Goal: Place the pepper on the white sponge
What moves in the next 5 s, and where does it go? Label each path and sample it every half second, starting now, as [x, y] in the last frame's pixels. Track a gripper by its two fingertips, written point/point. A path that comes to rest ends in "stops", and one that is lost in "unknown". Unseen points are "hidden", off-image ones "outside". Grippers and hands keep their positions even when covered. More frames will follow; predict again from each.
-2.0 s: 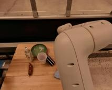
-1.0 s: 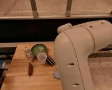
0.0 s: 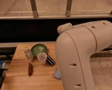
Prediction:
robot's right gripper: [58, 48]/[69, 45] [54, 47]/[65, 43] [44, 48]/[55, 43] [42, 49]/[52, 44] [40, 51]/[50, 44] [34, 54]/[45, 48] [26, 59]/[37, 51] [24, 61]/[35, 53] [23, 63]/[34, 54] [22, 67]/[32, 58] [23, 70]/[33, 62]

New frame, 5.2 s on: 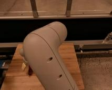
dark red pepper: [30, 70] [30, 70] [30, 70] [30, 70] hidden hidden [44, 59] [56, 64] [61, 66] [60, 67] [59, 68]
robot's right gripper: [23, 71]/[34, 63] [24, 73]/[34, 65] [25, 73]/[32, 68] [28, 71]/[29, 70] [27, 66]/[28, 66] [30, 57]/[31, 57] [42, 55]/[43, 54] [54, 58]/[55, 58] [61, 62]/[62, 62] [61, 62]/[61, 62] [60, 64]/[60, 64]

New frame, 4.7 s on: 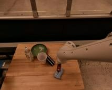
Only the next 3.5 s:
dark red pepper: [59, 67] [59, 69] [59, 70] [59, 71] [58, 73] [58, 74] stops
robot's right gripper: [59, 62]/[60, 62] [60, 65]/[61, 65] [59, 67]/[60, 67] [59, 67]/[60, 67] [58, 69]/[59, 69] [58, 71]/[59, 71] [54, 71]/[62, 71] [52, 71]/[64, 70]

